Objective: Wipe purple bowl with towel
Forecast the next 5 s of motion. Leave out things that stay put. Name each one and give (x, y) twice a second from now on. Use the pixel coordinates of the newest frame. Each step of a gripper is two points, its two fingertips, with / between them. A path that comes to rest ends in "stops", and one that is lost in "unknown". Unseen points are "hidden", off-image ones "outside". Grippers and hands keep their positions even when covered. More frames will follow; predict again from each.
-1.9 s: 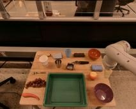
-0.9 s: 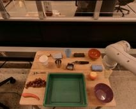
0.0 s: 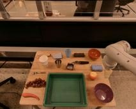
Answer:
robot's right gripper: (105, 75)/(100, 60) (105, 75)/(100, 60) (105, 75)/(100, 60) (105, 75)/(100, 60) (105, 75)/(100, 60) (105, 75)/(100, 60) (103, 74)/(98, 60) (96, 73)/(90, 58) (91, 71)/(85, 57) (87, 70)/(82, 57) (84, 68)/(78, 55)

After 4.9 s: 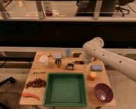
robot's right gripper: (84, 69)/(78, 56) (84, 68)/(77, 55) (84, 68)/(77, 55) (83, 68)/(77, 55) (84, 68)/(77, 55) (83, 68)/(77, 55) (82, 68)/(76, 55) (80, 67)/(73, 55) (77, 66)/(71, 54) (76, 65)/(69, 53) (74, 64)/(68, 53)

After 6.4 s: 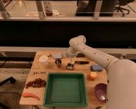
robot's right gripper: (71, 62)/(64, 51) (69, 61)/(63, 50) (68, 60)/(62, 49) (67, 59)/(61, 48) (65, 59)/(58, 49) (64, 58)/(57, 48) (62, 58)/(55, 49) (61, 58)/(54, 49) (60, 59)/(53, 49) stops

